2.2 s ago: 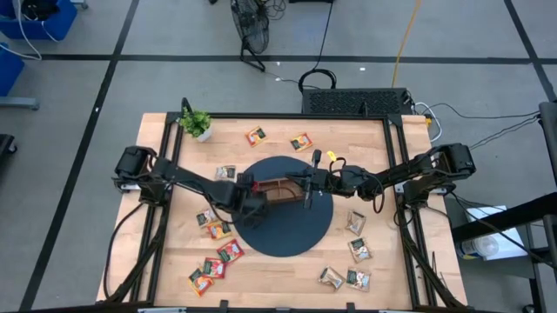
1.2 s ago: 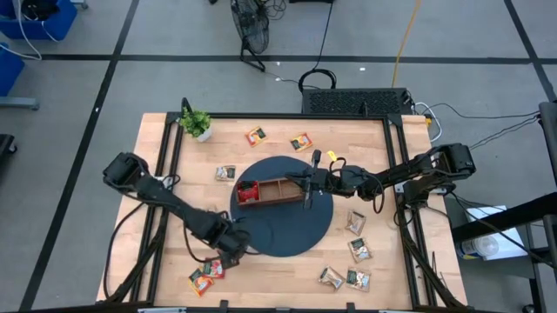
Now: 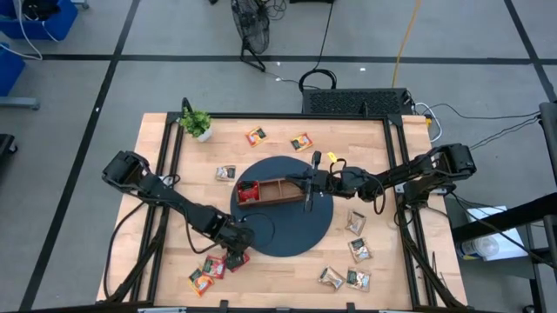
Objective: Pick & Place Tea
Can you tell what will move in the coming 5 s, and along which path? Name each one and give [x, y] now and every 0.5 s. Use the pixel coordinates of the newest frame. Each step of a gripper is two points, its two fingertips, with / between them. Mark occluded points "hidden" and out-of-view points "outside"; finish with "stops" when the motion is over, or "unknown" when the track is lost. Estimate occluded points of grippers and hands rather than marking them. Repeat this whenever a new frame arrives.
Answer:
red tea packet: [236, 260] [239, 263] [245, 233] [251, 202] [251, 194] stops
robot's left gripper: [238, 246]/[240, 256] [238, 252]/[238, 252] [245, 241]/[245, 241] [255, 195]/[255, 195] [245, 187]/[245, 187] [245, 186]/[245, 186] [249, 189]/[249, 189] [250, 190]/[251, 191] [242, 182]/[248, 189] [232, 201]/[241, 212] [250, 269]/[247, 278]

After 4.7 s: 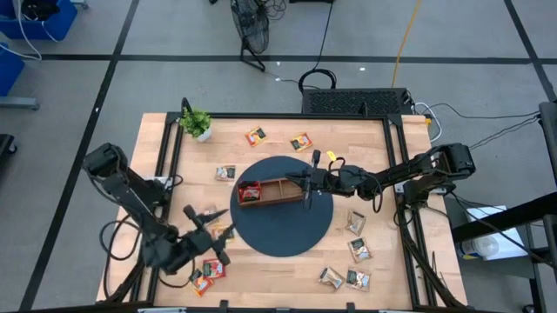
red tea packet: [214, 268] [215, 268] [216, 268] [218, 268] [222, 268] [226, 269] [229, 269] [231, 270] [231, 265] [228, 253] hidden
robot's left gripper: [230, 209]/[238, 221] [238, 250]/[239, 257] [196, 270]/[199, 276] [207, 265]/[209, 271] [223, 240]/[224, 246] [216, 249]/[218, 255] [222, 259]/[226, 267] [229, 259]/[234, 274] [229, 258]/[230, 261] [224, 240]/[225, 243] [215, 248]/[215, 257]

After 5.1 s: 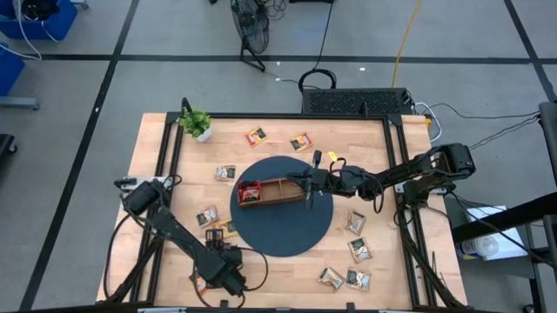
red tea packet: hidden [224, 254] hidden hidden hidden [247, 200] [248, 188] [247, 185] [246, 188] stops
robot's left gripper: [213, 248]/[213, 259] [215, 250]/[220, 270] [222, 250]/[227, 266] [221, 257]/[224, 263] [224, 244]/[224, 245] [250, 206]/[249, 206] [252, 187]/[252, 188] [247, 189]/[247, 191] [247, 189]/[248, 196] [249, 191]/[250, 202] [247, 188]/[250, 200]
robot's right gripper: [285, 174]/[285, 174] [285, 174]/[285, 174] [285, 174]/[285, 174] [285, 177]/[285, 177] [284, 180]/[284, 180] [284, 186]/[284, 186] stops

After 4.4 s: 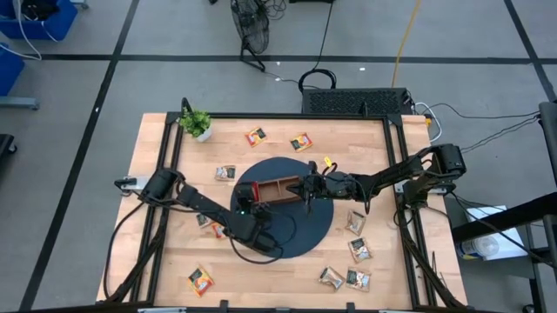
red tea packet: [246, 191] [247, 192] [248, 192] [248, 191] [248, 190] hidden hidden [249, 196] hidden hidden [245, 203]
robot's left gripper: [248, 190]/[249, 200] [248, 190]/[250, 202] [246, 197]/[249, 207] [252, 204]/[252, 204] [249, 201]/[249, 201] [251, 208]/[251, 208] [252, 204]/[252, 205] [249, 208]/[249, 208] [251, 205]/[251, 205] [250, 191]/[250, 192] [250, 185]/[250, 186]
robot's right gripper: [284, 187]/[284, 187] [284, 187]/[284, 187] [285, 187]/[285, 187] [284, 188]/[284, 188] [284, 188]/[284, 188] [284, 188]/[284, 188] [284, 188]/[284, 188] [284, 188]/[284, 188] [285, 188]/[285, 188] [292, 166]/[292, 166] [291, 173]/[291, 173]

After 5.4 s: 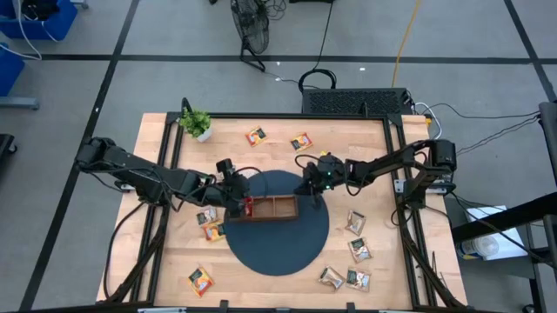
orange tea packet: [301, 142] [301, 142] [301, 142] [301, 142] [302, 145] [304, 150] [305, 151] [289, 154] [284, 173] [279, 192] [275, 207]
robot's left gripper: [250, 183]/[250, 184] [263, 190]/[263, 194] [267, 171]/[265, 185] [236, 145]/[237, 158] stops
robot's right gripper: [292, 191]/[292, 191] [294, 169]/[295, 164] [298, 139]/[303, 130] [304, 140]/[307, 130] [308, 149]/[310, 140] [309, 154]/[311, 147] [310, 151]/[310, 151] [294, 149]/[294, 149] [289, 190]/[289, 190] [280, 197]/[280, 197] [283, 205]/[283, 205]

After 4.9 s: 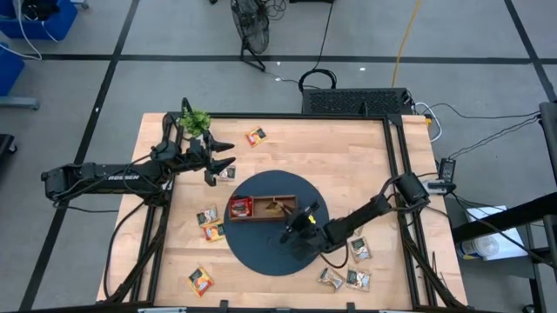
orange tea packet: [275, 207] [275, 205] [275, 203] [277, 203] [280, 203] [283, 204] [284, 205] [286, 208] [287, 204] stops
robot's right gripper: [282, 206]/[282, 206] [282, 203]/[287, 199] [277, 205]/[284, 198] [278, 201]/[284, 194] [281, 201]/[281, 191] [279, 198]/[278, 189] [280, 203]/[279, 196] [282, 199]/[282, 199] [286, 199]/[286, 199] [293, 194]/[293, 194] [294, 197]/[294, 197]

